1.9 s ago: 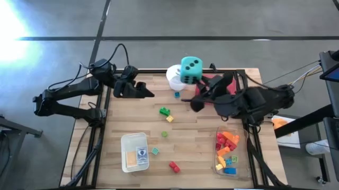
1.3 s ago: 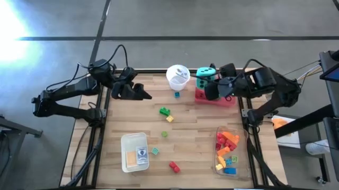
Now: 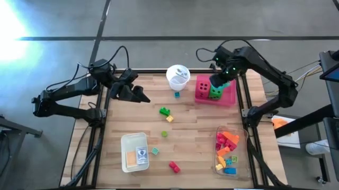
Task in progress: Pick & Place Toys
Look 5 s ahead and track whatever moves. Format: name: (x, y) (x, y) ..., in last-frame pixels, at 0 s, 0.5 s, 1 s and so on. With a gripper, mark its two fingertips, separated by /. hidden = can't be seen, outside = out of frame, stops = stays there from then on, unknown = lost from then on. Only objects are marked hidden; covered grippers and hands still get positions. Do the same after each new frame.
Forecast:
large teal die: (220, 82) (219, 83) (219, 92) (224, 97) (226, 93) (223, 86) (220, 89) (227, 89) (232, 89) stops
robot's right gripper: (222, 82)/(223, 82) (221, 82)/(223, 82) (221, 92)/(222, 92) (229, 100)/(230, 100) (234, 92)/(235, 92) (230, 87)/(230, 86) (227, 90)/(227, 88) (231, 88)/(231, 87) (234, 88)/(235, 88) stops

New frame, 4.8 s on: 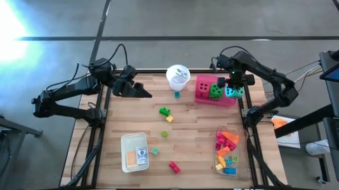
large teal die: (234, 90) (233, 91) (232, 92) (233, 93) (235, 95) (235, 94) (235, 94) (235, 95) (235, 96) stops
robot's right gripper: (234, 89)/(235, 89) (232, 88)/(233, 88) (231, 89)/(232, 89) (232, 91)/(233, 91) (234, 94)/(235, 94) (229, 93)/(236, 92) (228, 89)/(233, 89) (232, 92)/(232, 92) (233, 94)/(233, 94) (231, 95)/(231, 95) (210, 88)/(210, 88)

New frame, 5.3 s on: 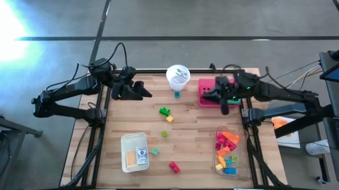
robot's left gripper: (152, 97)/(143, 99) (152, 98)/(145, 103) (150, 101)/(147, 106) (143, 100)/(137, 106) (139, 102)/(134, 108) (137, 103)/(131, 109) (135, 103)/(128, 109) stops
robot's right gripper: (201, 97)/(201, 97) (190, 109)/(190, 109) (181, 114)/(181, 114) (173, 110)/(173, 109) (165, 107)/(168, 105) (171, 94)/(177, 92) (170, 96)/(175, 95) (175, 96)/(180, 95) (172, 95)/(177, 94) (171, 94)/(179, 93) (171, 96)/(182, 94)

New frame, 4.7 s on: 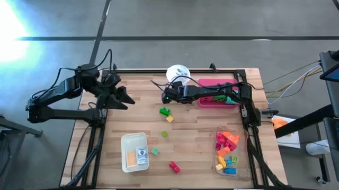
robot's right gripper: (170, 94)/(180, 93) (171, 95)/(182, 93) (171, 95)/(182, 93) (174, 94)/(180, 94) (175, 95)/(181, 94) (175, 96)/(180, 95) (175, 97)/(179, 97) (174, 106)/(177, 105) (187, 118)/(190, 116) (216, 138)/(219, 134) (229, 162)/(231, 159)

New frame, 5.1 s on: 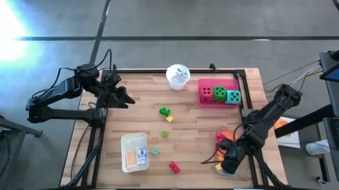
robot's left gripper: (135, 103)/(128, 107) (136, 102)/(131, 106) (138, 102)/(133, 105) (139, 102)/(134, 106) (141, 104)/(140, 106) (143, 107)/(142, 108) (144, 107)/(142, 108) (151, 105)/(151, 110) (156, 98)/(158, 110) (157, 102)/(161, 113) (161, 102)/(163, 115)
robot's right gripper: (230, 164)/(233, 160) (235, 160)/(237, 156) (231, 159)/(233, 156) (231, 159)/(233, 155) (229, 162)/(235, 155) (230, 164)/(238, 154) (227, 163)/(235, 154) (225, 165)/(233, 156) (212, 163)/(218, 154) (210, 159)/(217, 150) (209, 158)/(216, 149)

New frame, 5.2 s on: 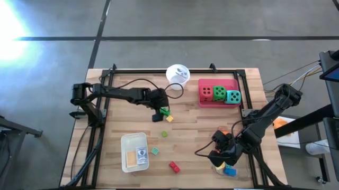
green building block: (165, 111) (165, 113) (165, 115) (165, 117) (165, 117) (164, 116) (166, 119) (169, 119) (170, 117) stops
robot's left gripper: (164, 103)/(165, 115) (164, 106)/(163, 119) (165, 108)/(163, 121) (164, 111)/(162, 121) (163, 113)/(162, 120) (161, 116)/(161, 121) (163, 119)/(163, 124) (167, 121)/(166, 125) (170, 121)/(167, 124) stops
robot's right gripper: (208, 157)/(216, 149) (208, 158)/(215, 149) (208, 158)/(215, 149) (207, 158)/(215, 149) (206, 157)/(213, 148) (202, 157)/(210, 149) (192, 142)/(199, 134) (176, 121)/(184, 115) (168, 117)/(175, 111) (166, 116)/(172, 110) (167, 115)/(170, 112)

